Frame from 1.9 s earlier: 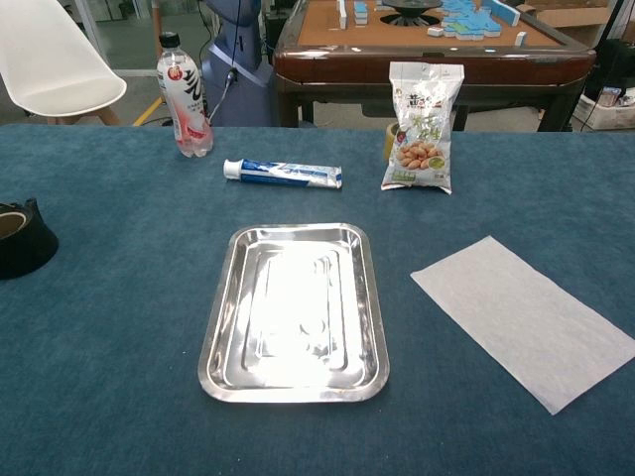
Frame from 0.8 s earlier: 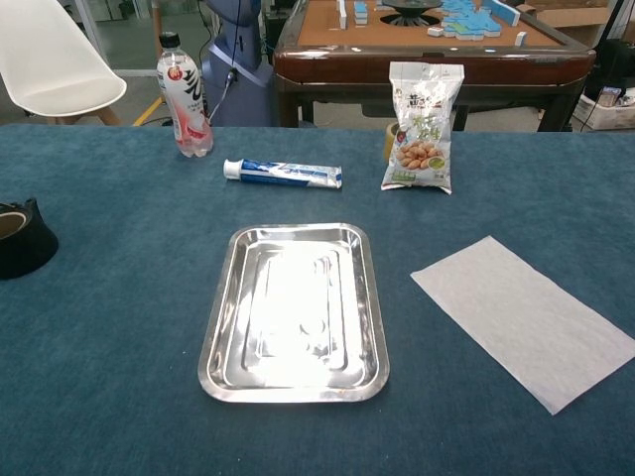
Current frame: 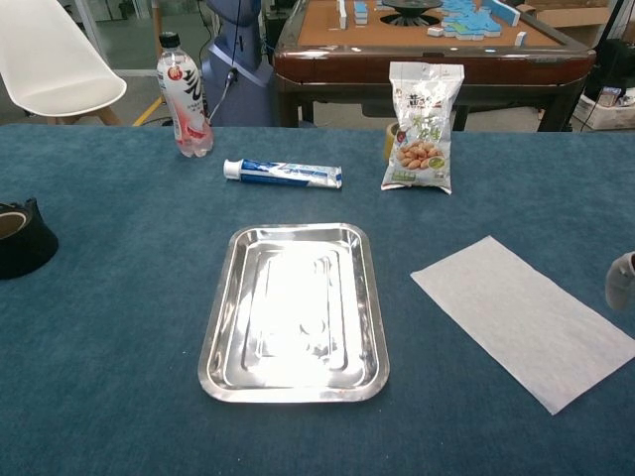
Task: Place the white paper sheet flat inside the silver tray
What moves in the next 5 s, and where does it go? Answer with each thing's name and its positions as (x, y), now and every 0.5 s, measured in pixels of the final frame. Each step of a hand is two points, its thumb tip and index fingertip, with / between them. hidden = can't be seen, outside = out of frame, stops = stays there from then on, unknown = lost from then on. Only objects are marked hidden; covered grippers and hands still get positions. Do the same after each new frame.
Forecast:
white paper sheet: (526, 319) (526, 319) (526, 319) (526, 319) (522, 314) (518, 307) (516, 299) (512, 291) (503, 272) (502, 251) (462, 233)
silver five-fingered robot hand: (633, 371)/(617, 305) (625, 395)/(590, 330) (593, 405)/(562, 343) (576, 407)/(546, 346) (563, 395)/(535, 333) (549, 380)/(529, 330) (539, 357)/(528, 331) (541, 336)/(532, 323) (541, 300)/(535, 291) (521, 246)/(518, 239) (467, 209)/(465, 201)

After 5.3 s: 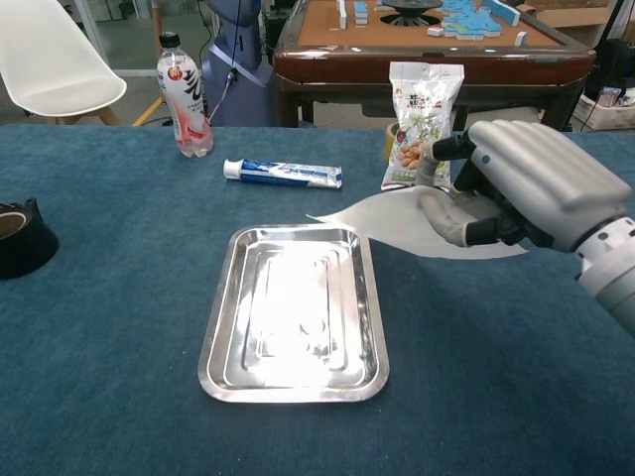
white paper sheet: (421, 223) (369, 228) (345, 236) (327, 244) (316, 251) (303, 279) (294, 297) stops
silver five-fingered robot hand: (425, 197)/(423, 188) (372, 206)/(371, 197) (348, 213)/(347, 205) (334, 216)/(334, 208) (329, 225)/(330, 217) (331, 266)/(333, 221) (329, 260)/(320, 214) (332, 232)/(312, 218) (345, 218)/(321, 222) (347, 241)/(327, 241) (333, 263)/(316, 262)

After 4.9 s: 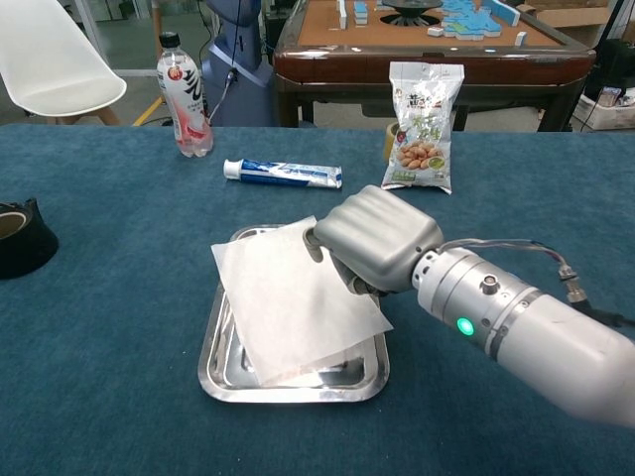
white paper sheet: (295, 300) (295, 300) (295, 300) (296, 300) (300, 299) (302, 300) (296, 305) (287, 314) stops
silver five-fingered robot hand: (334, 260)/(317, 260) (320, 281)/(304, 279) (318, 286)/(303, 286) (322, 289)/(308, 286) (327, 292)/(316, 289) (327, 294)/(319, 291) (320, 299)/(312, 295) (311, 293)/(299, 291) (305, 267)/(291, 264) (302, 256)/(289, 246) (290, 268)/(278, 257)

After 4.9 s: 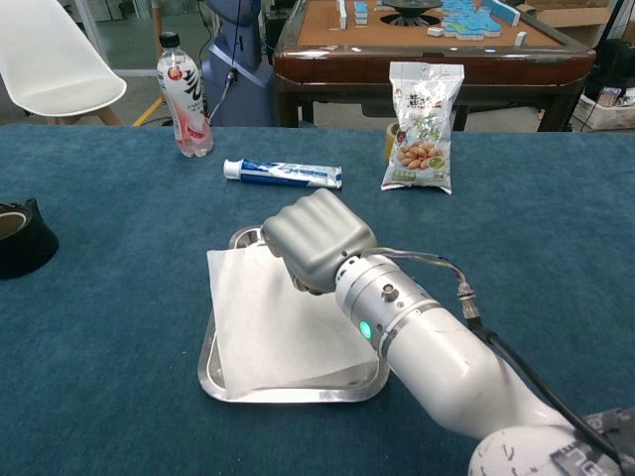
silver five-fingered robot hand: (290, 267)/(278, 256) (289, 271)/(279, 261) (292, 274)/(282, 263) (300, 277)/(288, 265) (311, 275)/(300, 262) (322, 272)/(310, 260) (331, 270)/(319, 259) (337, 270)/(325, 258) (341, 273)/(328, 260) (335, 271)/(323, 259) (332, 249)/(321, 238)

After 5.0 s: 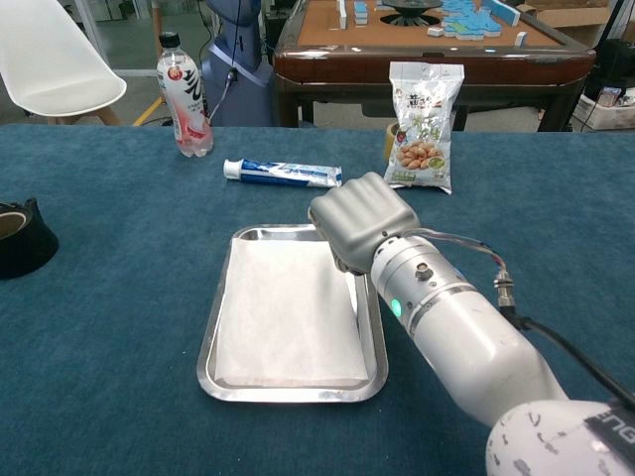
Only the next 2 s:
silver five-fingered robot hand: (332, 249)/(321, 238) (357, 194)/(343, 193) (483, 213)/(468, 163) outside outside

